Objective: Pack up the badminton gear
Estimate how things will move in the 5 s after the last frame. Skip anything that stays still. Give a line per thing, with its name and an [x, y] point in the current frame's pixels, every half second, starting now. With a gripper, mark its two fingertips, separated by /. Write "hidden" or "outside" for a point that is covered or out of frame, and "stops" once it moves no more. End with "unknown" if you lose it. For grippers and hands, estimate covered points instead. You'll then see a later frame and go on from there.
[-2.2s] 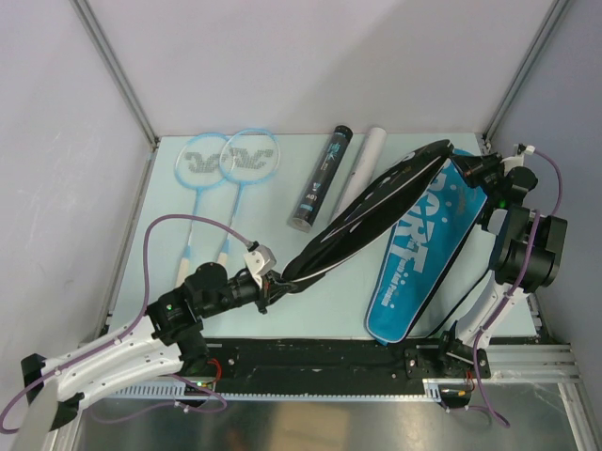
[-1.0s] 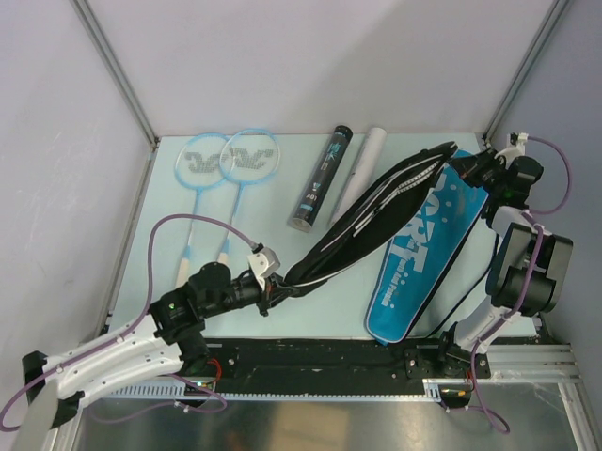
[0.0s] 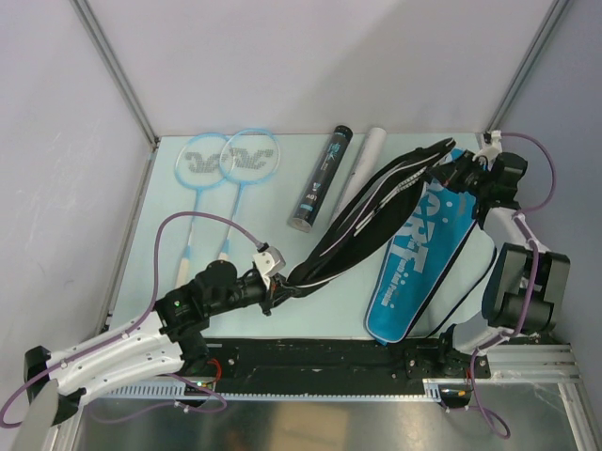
black racket bag: [372, 216] [371, 215] [374, 202] [383, 195] [388, 191] stops
robot's left gripper: [300, 287]/[300, 287] [301, 287]/[301, 287] [304, 270]/[304, 270] [312, 268]/[312, 268] [313, 259]/[317, 262] [306, 261]/[306, 261] [307, 262]/[307, 262] [308, 263]/[308, 263] [308, 263]/[308, 263] [302, 256]/[313, 266] [298, 257]/[313, 271]
robot's right gripper: [428, 170]/[428, 170] [409, 192]/[409, 192] [364, 231]/[364, 231] [330, 265]/[330, 265] [304, 293]/[304, 293] [334, 264]/[334, 264] [330, 266]/[339, 259] [331, 253]/[341, 244] [335, 246]/[335, 246] [335, 241]/[335, 241] [333, 240]/[333, 240]

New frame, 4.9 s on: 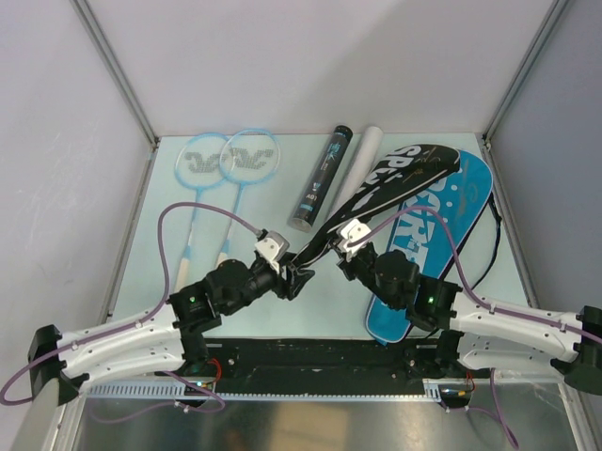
black racket bag: [387, 191] [386, 190] [387, 190] [389, 190] [394, 193] [402, 199] [398, 207] [398, 213] [398, 213] [398, 213] [405, 215]
robot's left gripper: [298, 257]/[314, 271] [299, 260]/[314, 274] [307, 265]/[307, 265] [308, 269]/[308, 269] [302, 275]/[302, 275] [312, 266]/[312, 266] [281, 264]/[303, 273] [281, 232]/[305, 237] [297, 263]/[315, 268] [309, 269]/[323, 274] [317, 272]/[330, 276]
robot's right gripper: [332, 241]/[332, 241] [337, 236]/[337, 236] [338, 243]/[338, 243] [328, 258]/[328, 258] [316, 275]/[316, 275] [293, 313]/[293, 313] [324, 291]/[339, 284] [408, 243]/[427, 257] [442, 254]/[458, 277] [431, 251]/[443, 268] [444, 251]/[444, 251]

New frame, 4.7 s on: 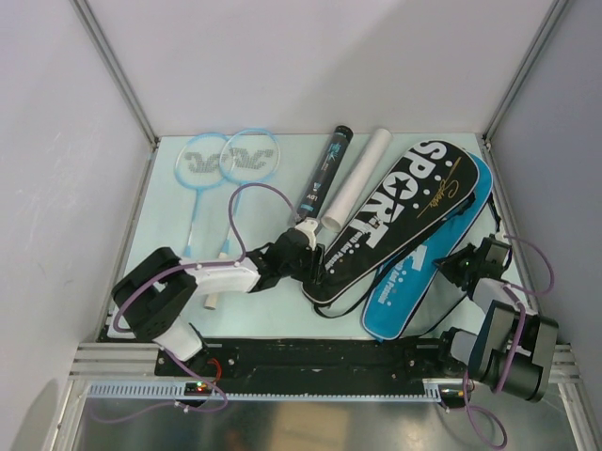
blue racket bag: [429, 237] [450, 236] [461, 226] [446, 207] [414, 212] [382, 233] [374, 233] stops
white tube: [357, 179] [359, 181] [357, 183] [358, 182] [353, 180] [345, 177] stops
robot's left gripper: [313, 270]/[327, 274] [325, 275]/[337, 280] [330, 278]/[343, 283] [329, 279]/[344, 285] [303, 236]/[325, 241] [235, 226]/[260, 226] [210, 249]/[233, 248] [215, 267]/[230, 266] [223, 265]/[230, 264] [227, 252]/[234, 250] [236, 256]/[242, 254]
robot's right gripper: [436, 262]/[436, 262] [454, 235]/[454, 235] [471, 208]/[471, 208] [462, 187]/[462, 187] [424, 197]/[424, 197] [394, 247]/[395, 247] [381, 247]/[391, 253] [397, 237]/[411, 245] [389, 242]/[402, 249] [325, 248]/[340, 251] [265, 216]/[280, 220]

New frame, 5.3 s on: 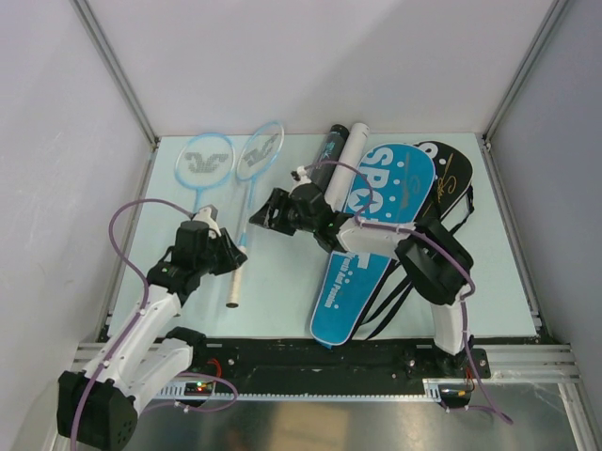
blue racket bag: [372, 234] [372, 234] [372, 234] [372, 234] [372, 234] [372, 234] [372, 234] [372, 234] [372, 233] [377, 219] [380, 212]
light blue badminton racket: [250, 200] [252, 200] [246, 190] [270, 182] [355, 172] [410, 188] [429, 225] [443, 251] [441, 251] [421, 242] [421, 247]
robot's left gripper: [239, 259]/[245, 257] [240, 259]/[246, 257] [236, 259]/[250, 256] [228, 242]/[255, 240] [227, 236]/[254, 235] [286, 255]/[308, 267] [336, 289]/[352, 305] [360, 288]/[376, 306] [365, 297]/[367, 301] [369, 276]/[369, 276] [368, 259]/[368, 259]
robot's right gripper: [251, 220]/[265, 225] [238, 241]/[249, 245] [238, 244]/[239, 244] [253, 223]/[255, 224] [323, 221]/[324, 222] [388, 254]/[389, 256] [410, 288]/[412, 289] [409, 297]/[411, 298] [408, 296]/[410, 298] [396, 290]/[398, 291] [399, 295]/[401, 297]

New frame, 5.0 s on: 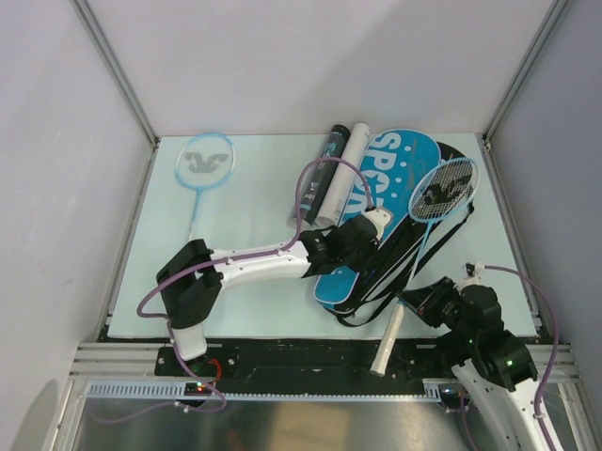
light blue badminton racket: [421, 247] [431, 249] [427, 247] [425, 247] [422, 247] [419, 246] [407, 242] [400, 236] [400, 232] [399, 231] [399, 225]
robot's left gripper: [368, 258]/[368, 258] [367, 256]/[367, 256] [368, 256]/[368, 256] [368, 256]/[368, 256] [369, 256]/[369, 256] [374, 254]/[374, 254] [374, 260]/[374, 260] [372, 268]/[372, 268] [360, 262]/[373, 274] [354, 266]/[370, 280] [361, 267]/[361, 267]
robot's right gripper: [400, 295]/[402, 297] [405, 293]/[407, 295] [401, 291]/[402, 293] [403, 291]/[404, 293] [400, 290]/[401, 292] [394, 287]/[395, 289] [378, 286]/[379, 288] [380, 279]/[381, 281] [380, 278]/[381, 279] [380, 278]/[381, 279] [372, 291]/[373, 292]

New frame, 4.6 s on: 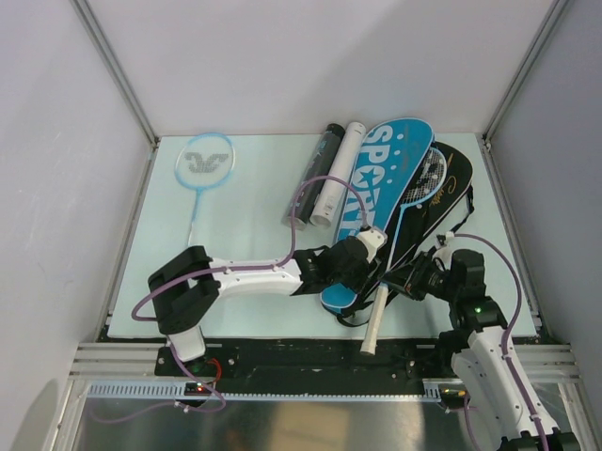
blue racket bag: [376, 205] [381, 209] [385, 213] [388, 217] [386, 219] stops
light blue badminton racket: [399, 230] [398, 224] [398, 217] [398, 212] hidden hidden hidden hidden hidden hidden hidden
light blue badminton racket: [196, 208] [196, 208] [196, 208] [196, 208] [196, 208] [196, 208] [196, 208] [196, 208] [200, 208] [206, 208] [226, 209]
robot's left gripper: [355, 267]/[368, 278] [361, 264]/[361, 264] [357, 273]/[357, 273] [363, 280]/[363, 280] [366, 278]/[366, 278] [352, 255]/[370, 266] [238, 211]/[262, 210] [175, 243]/[199, 237] [179, 260]/[198, 255] [206, 255]/[206, 255] [229, 246]/[229, 246]
robot's right gripper: [380, 277]/[381, 279] [368, 294]/[370, 296] [377, 267]/[378, 269] [375, 242]/[376, 244] [376, 236]/[380, 242] [391, 256]/[402, 268] [390, 260]/[400, 269] [387, 259]/[397, 264] [389, 263]/[399, 268] [389, 263]/[398, 268] [371, 259]/[380, 265]

